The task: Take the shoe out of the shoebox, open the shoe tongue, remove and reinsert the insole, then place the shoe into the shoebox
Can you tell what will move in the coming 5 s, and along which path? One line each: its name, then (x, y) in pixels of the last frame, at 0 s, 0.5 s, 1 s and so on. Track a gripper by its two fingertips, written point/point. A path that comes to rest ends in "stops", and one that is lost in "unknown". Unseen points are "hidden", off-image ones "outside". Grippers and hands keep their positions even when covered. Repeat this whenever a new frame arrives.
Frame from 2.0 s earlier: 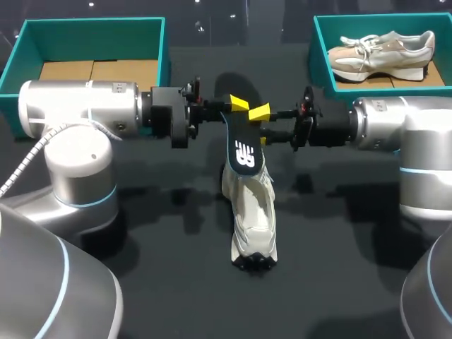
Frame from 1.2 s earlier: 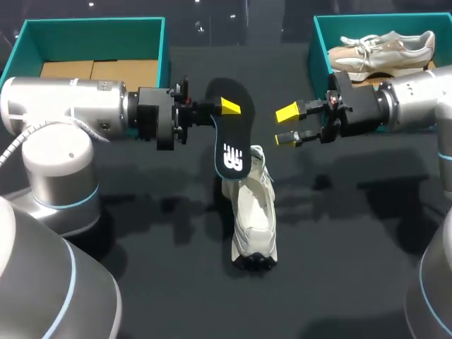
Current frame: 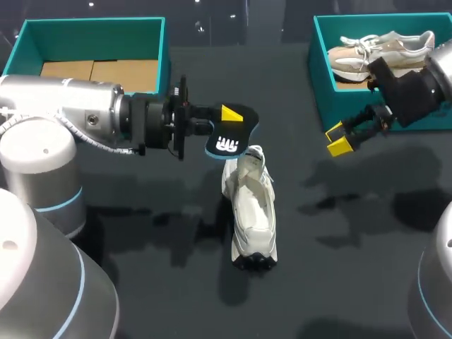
black insole with blue edge: (232, 131) (241, 155) (249, 165) (251, 181) (252, 197) (251, 207) (253, 210) (256, 211) (261, 213) (263, 215) (259, 216)
robot's left gripper: (241, 122)/(241, 125) (249, 153)/(249, 156) (258, 166)/(258, 169) (265, 185)/(265, 188) (263, 201)/(262, 203) (259, 207)/(259, 210) (261, 210)/(261, 213) (266, 209)/(265, 212) (273, 211)/(273, 214) (272, 213)/(272, 216) (270, 216)/(270, 219)
robot's right gripper: (328, 153)/(326, 141) (329, 193)/(330, 163) (315, 212)/(322, 174) (300, 229)/(305, 188) (289, 236)/(291, 198) (281, 238)/(281, 202) stops

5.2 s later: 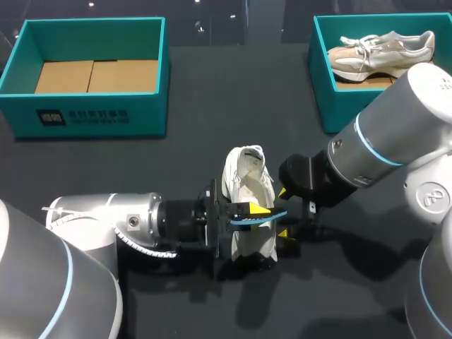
black insole with blue edge: (258, 217) (256, 215) (252, 215) (248, 215) (247, 215) (246, 211) (250, 213) (253, 214) (253, 213) (253, 211) (253, 208)
robot's left gripper: (270, 216)/(270, 219) (269, 214)/(269, 217) (264, 215)/(264, 218) (260, 214)/(260, 217) (259, 213)/(258, 216) (256, 212)/(256, 214) (255, 210)/(255, 213) (260, 206)/(259, 216) (264, 206)/(264, 220) (264, 216)/(264, 219) (258, 213)/(258, 216)

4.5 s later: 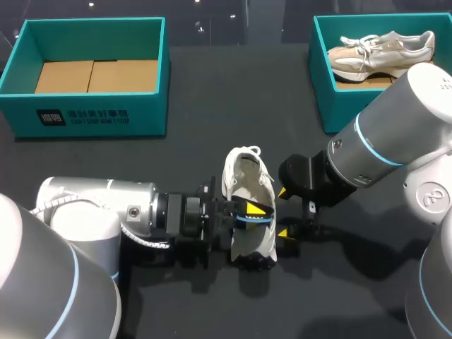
black insole with blue edge: (253, 211) (253, 208) (253, 206) (253, 203) (253, 201) stops
robot's left gripper: (264, 216)/(264, 219) (258, 213)/(258, 216) (258, 211)/(258, 213) (266, 206)/(264, 220) (262, 217)/(261, 219) (259, 210)/(259, 213) (264, 202)/(262, 218) (262, 215)/(261, 217) (263, 210)/(263, 213) (263, 205)/(261, 221) (262, 216)/(262, 219)

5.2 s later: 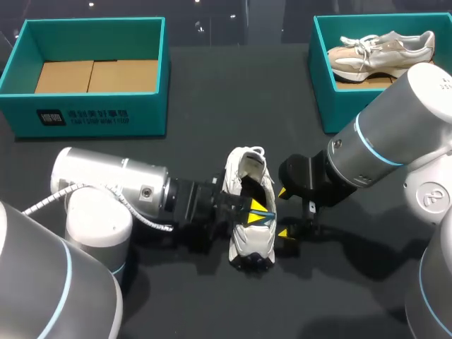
robot's left gripper: (265, 214)/(265, 217) (262, 210)/(259, 221) (248, 210)/(243, 222) (223, 206)/(217, 217) (190, 194)/(189, 195) (183, 191)/(183, 192) (197, 179)/(196, 179) (210, 180)/(210, 180) (223, 189)/(223, 189) (237, 206)/(237, 206) (247, 219)/(247, 219)
robot's right gripper: (282, 238)/(282, 203) (282, 237)/(282, 203) (301, 228)/(301, 193) (336, 221)/(334, 186) (355, 221)/(353, 186) (357, 222)/(354, 186) (379, 214)/(373, 179) (384, 216)/(379, 180) stops

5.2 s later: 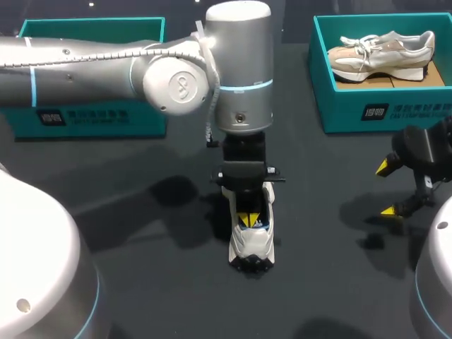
robot's left gripper: (249, 225)/(249, 225) (256, 222)/(256, 222) (249, 233)/(248, 233) (250, 234)/(250, 234) (242, 233)/(242, 233) (247, 243)/(247, 243) (254, 231)/(254, 231) (247, 239)/(247, 239) (255, 221)/(255, 221) (250, 235)/(250, 235) (259, 226)/(259, 226)

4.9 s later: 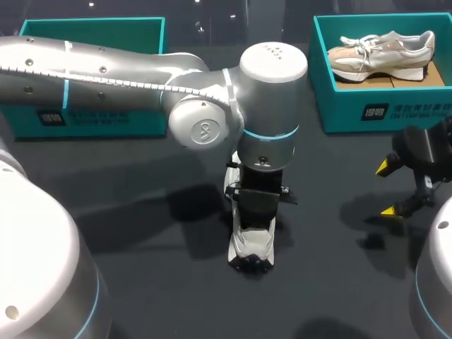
robot's left gripper: (258, 230)/(258, 230) (252, 209)/(251, 209) (251, 203)/(251, 203) (261, 204)/(241, 203) (271, 198)/(232, 197) (265, 179)/(233, 181) (257, 159)/(239, 161) (254, 169)/(246, 169) (256, 199)/(249, 199) (257, 199)/(250, 199) (267, 202)/(249, 205)

